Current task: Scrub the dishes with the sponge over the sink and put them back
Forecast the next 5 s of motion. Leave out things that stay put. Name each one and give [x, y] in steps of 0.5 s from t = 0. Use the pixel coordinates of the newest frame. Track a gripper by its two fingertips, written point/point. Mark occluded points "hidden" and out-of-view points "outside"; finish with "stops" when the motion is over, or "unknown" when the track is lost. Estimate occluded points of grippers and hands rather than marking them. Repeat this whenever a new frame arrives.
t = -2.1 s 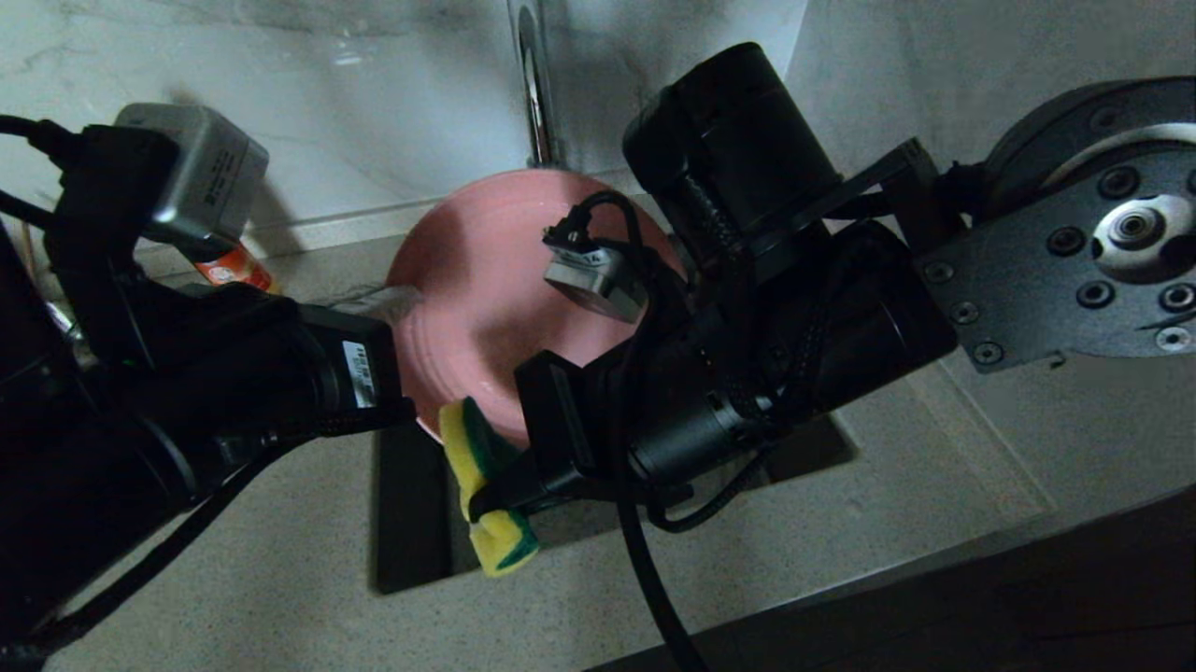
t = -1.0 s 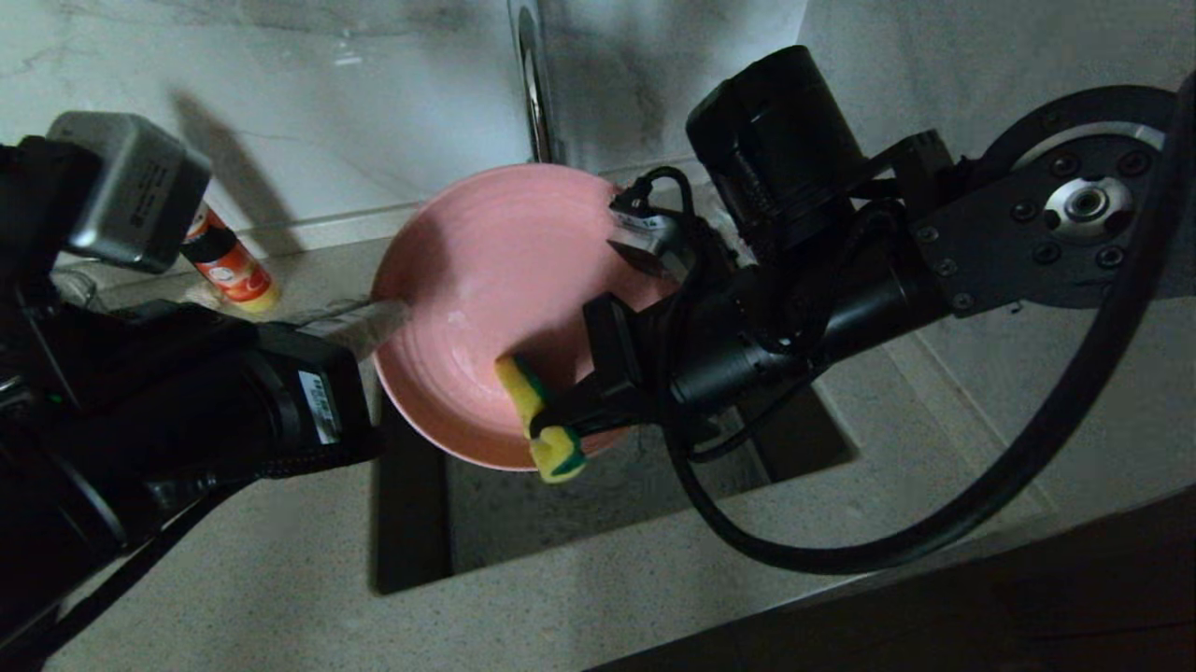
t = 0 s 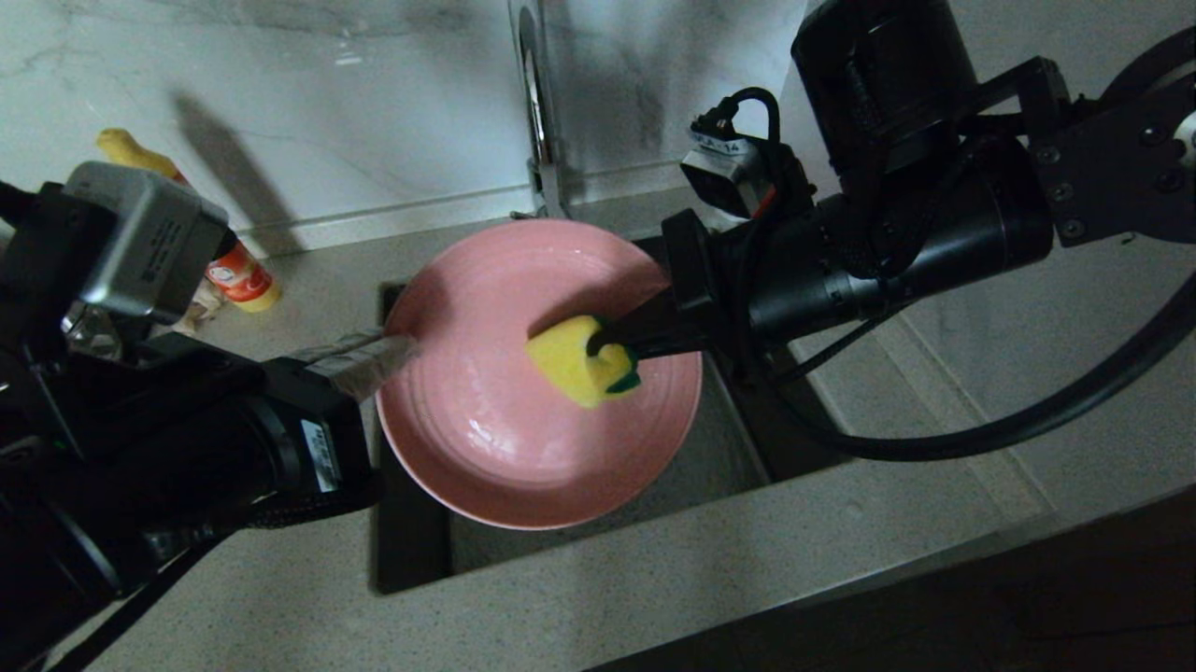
pink plate: [540, 373] [550, 401] [549, 413] [546, 409] [543, 404] [537, 397] [536, 410] [540, 433] [543, 437] [542, 412] [535, 402]
yellow and green sponge: [583, 360] [560, 358] [540, 393] [553, 434] [591, 434] [639, 419] [650, 364] [600, 357] [554, 425] [576, 487] [629, 469]
robot's left gripper: [399, 342]/[401, 342] [418, 375]/[420, 376] [417, 355]/[419, 355] [413, 343]/[414, 344] [404, 341]/[406, 341] [395, 332]/[397, 333] [396, 348]/[397, 349] [407, 390]/[409, 391] [410, 371]/[412, 372] [405, 350]/[407, 350] [393, 338]/[395, 338]
robot's right gripper: [593, 347]/[595, 348] [584, 318]/[586, 319] [533, 386]/[536, 387] [552, 414]/[555, 415] [599, 435]/[601, 436] [650, 418]/[652, 418] [677, 342]/[679, 343] [607, 325]/[608, 326] [554, 418]/[556, 418] [580, 500]/[583, 500] [640, 477]/[643, 477]

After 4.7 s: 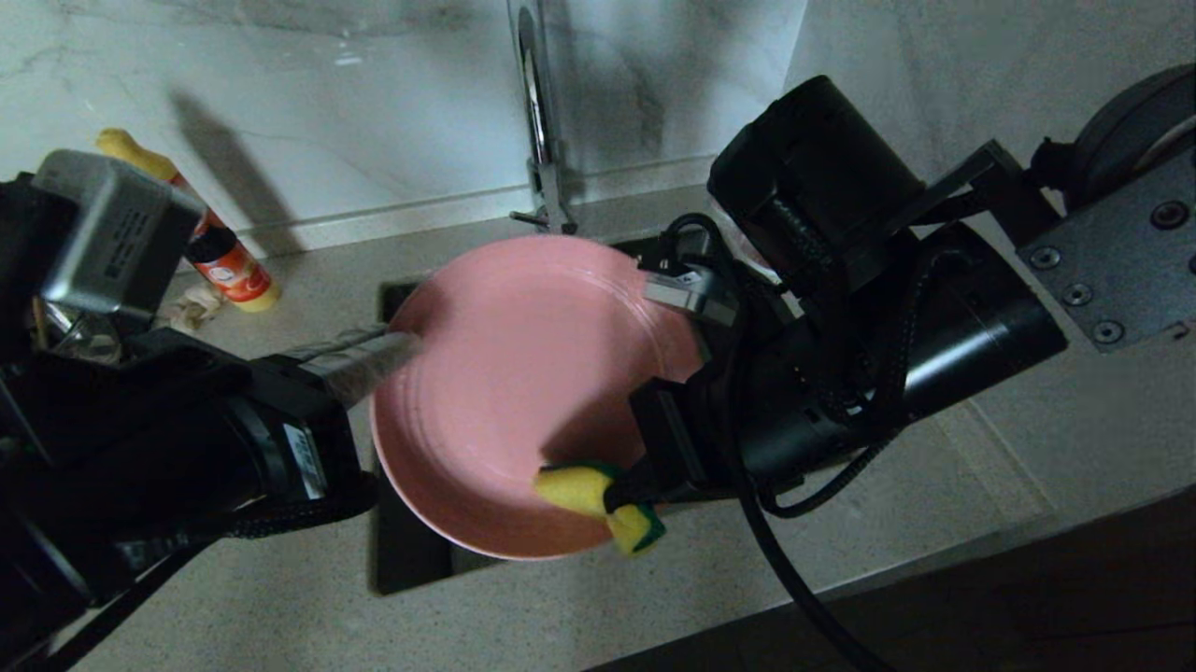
pink plate: [538, 396] [533, 408] [525, 449] [516, 493] [508, 532] [529, 475] [551, 415] [565, 384] [568, 385] [565, 403] [525, 404]
yellow and green sponge: [600, 504] [654, 438] [736, 367] [820, 296] [898, 250] [932, 290] [952, 328] [946, 348] [947, 357] [953, 361] [951, 374]
robot's left gripper: [401, 338]/[403, 339] [392, 348]/[394, 349] [394, 374]/[396, 375] [392, 419]/[394, 420] [388, 487]/[389, 487] [412, 459]/[413, 459] [459, 405]/[460, 405] [482, 386]/[483, 386] [491, 373]/[493, 373] [492, 396]/[493, 396] [446, 398]/[447, 398]
robot's right gripper: [608, 507]/[611, 507] [667, 437]/[669, 438] [718, 346]/[720, 346] [800, 278]/[802, 280] [906, 264]/[907, 266] [944, 284]/[945, 285] [962, 360]/[963, 361] [953, 375]/[954, 376] [957, 388]/[957, 388] [959, 387]/[960, 388] [953, 397]/[954, 398]

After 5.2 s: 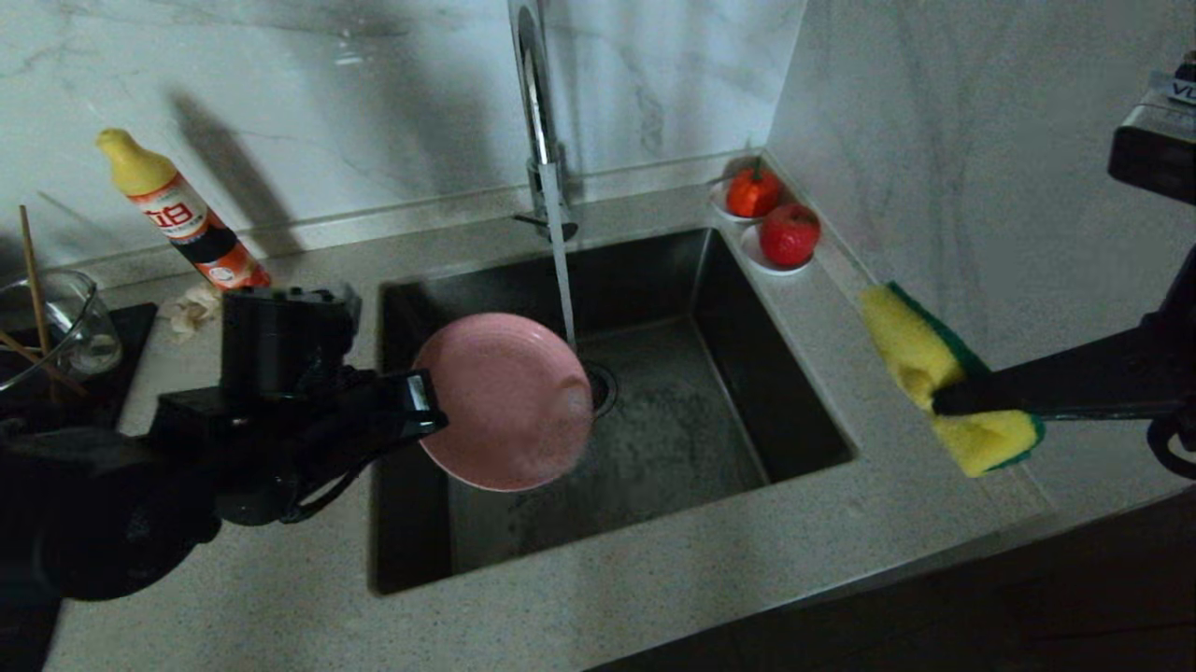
pink plate: [501, 401] [448, 321] [424, 258] [401, 272] [365, 367] [302, 419] [209, 409] [182, 434] [189, 455] stops
yellow and green sponge: [949, 381] [944, 400] [940, 395] [941, 389] [942, 396] [932, 409] [919, 411] [905, 412] [891, 407] stops
robot's left gripper: [413, 387]/[414, 387] [348, 297]/[349, 298] [295, 217]/[297, 218] [268, 219]/[270, 220] [266, 338]/[268, 338] [155, 429]/[157, 429] [75, 417]/[77, 417] [56, 455]/[58, 454] [80, 485]/[81, 485] [73, 504]/[100, 490] [7, 480]/[87, 437]
robot's right gripper: [951, 406]/[952, 406] [946, 427]/[946, 427] [941, 420]/[941, 421] [940, 414]/[941, 415] [946, 418]/[946, 419] [936, 438]/[937, 439] [921, 436]/[922, 437] [905, 438]/[907, 438] [890, 431]/[891, 432] stops

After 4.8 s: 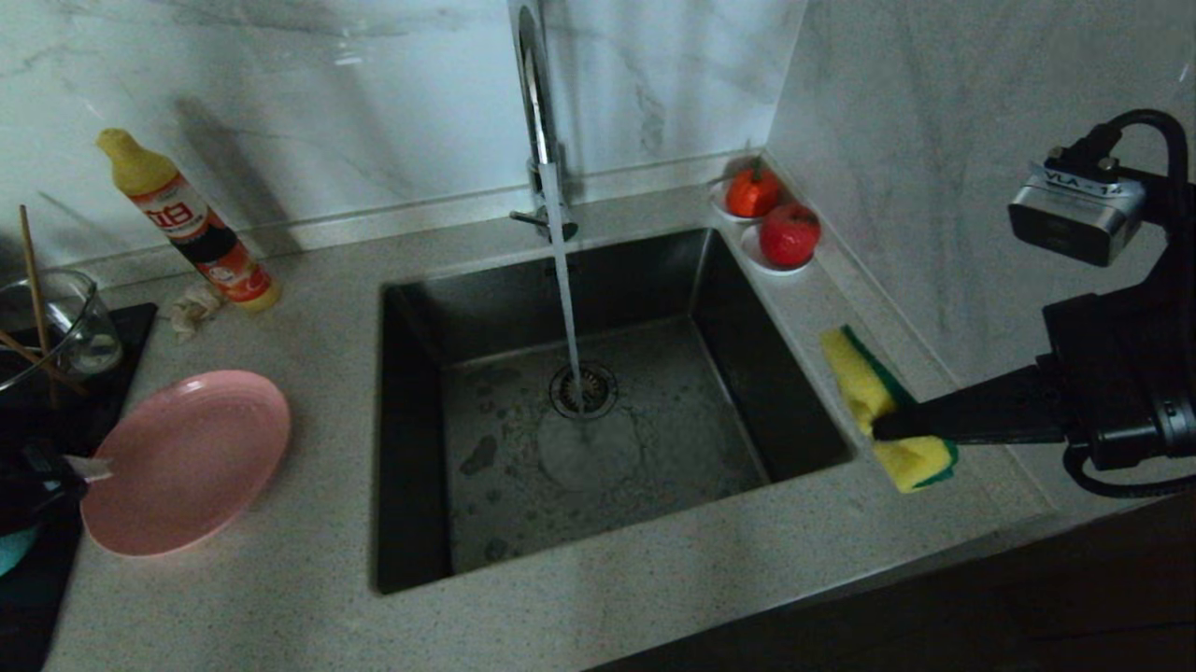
yellow and green sponge: [888, 409] [889, 418] [912, 424] [922, 434] [914, 448] [900, 456] [875, 454] [878, 454] [878, 454] [885, 458] [888, 461]
robot's left gripper: [38, 499]/[101, 465] outside/[59, 387] [136, 379]/[137, 378] [256, 432]/[257, 431] [359, 463]/[360, 462] [444, 405]/[445, 404] [473, 368]/[473, 368] [485, 322]/[486, 321] [492, 302]/[493, 302] [498, 282]/[498, 281] [502, 267]/[502, 266]
robot's right gripper: [888, 433]/[889, 434] [889, 442]/[890, 443] [913, 448]/[914, 449] [922, 459]/[923, 459] [925, 477]/[926, 477] [899, 482]/[900, 483] [876, 476]/[878, 476] [881, 477]/[883, 477] [882, 475]/[883, 475] [889, 481]/[890, 481] [890, 482]/[891, 482]

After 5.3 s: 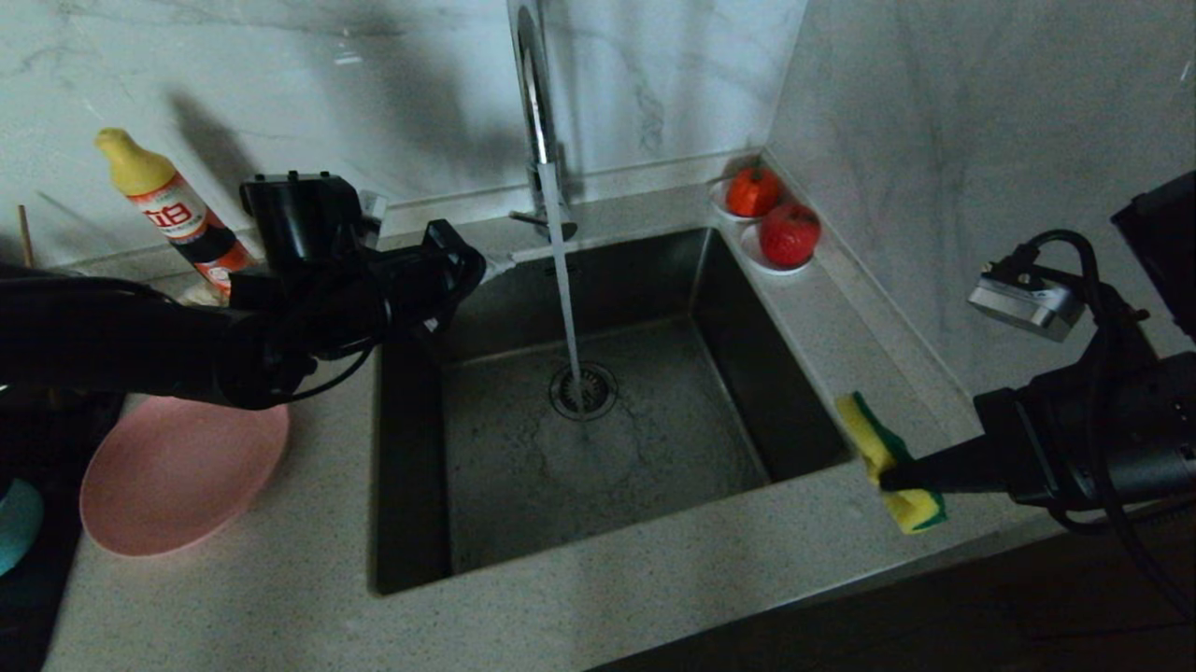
robot's left gripper: [505, 261]/[506, 261] [506, 253]/[506, 252] [507, 244]/[507, 243] [504, 232]/[504, 231] [507, 225]/[507, 224] [505, 215]/[506, 214] [510, 211]/[510, 210] [512, 213]/[512, 213] [479, 186]/[479, 185] [479, 208]/[479, 207] [491, 235]/[491, 234]

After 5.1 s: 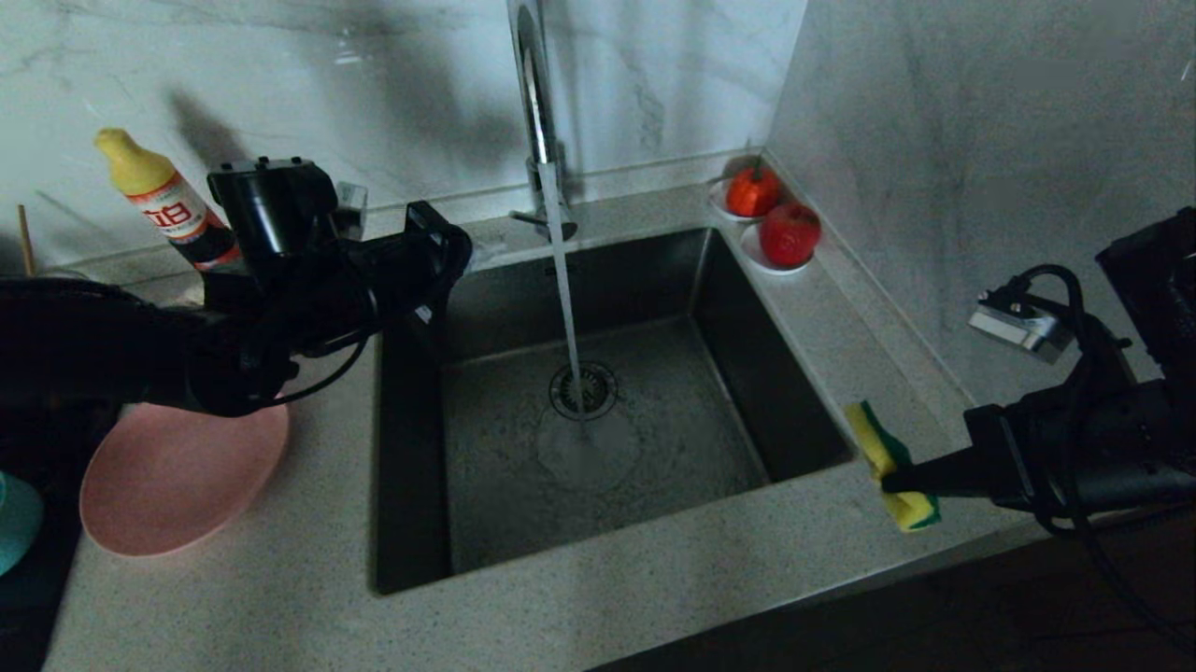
yellow and green sponge: [891, 465] [891, 466] [894, 473] [893, 474] [891, 477] [887, 481] [882, 482] [880, 483] [880, 487] [885, 498] [926, 526]
robot's left gripper: [497, 244]/[497, 243] [509, 260]/[510, 259] [515, 256]/[516, 255] [521, 236]/[521, 235] [521, 230]/[522, 230] [520, 221]/[521, 221] [517, 210]/[517, 210] [505, 202]/[506, 202] [499, 211]/[499, 211] [454, 185]/[455, 184] [255, 229]/[257, 229]
robot's right gripper: [892, 487]/[894, 487] [892, 487]/[893, 487] [894, 491]/[896, 492] [893, 492]/[895, 493] [892, 496]/[894, 496] [889, 500]/[890, 501] [883, 502]/[884, 503] [881, 504]/[882, 505] [881, 507]/[883, 507] [882, 519]/[884, 519] [930, 546]/[932, 546]

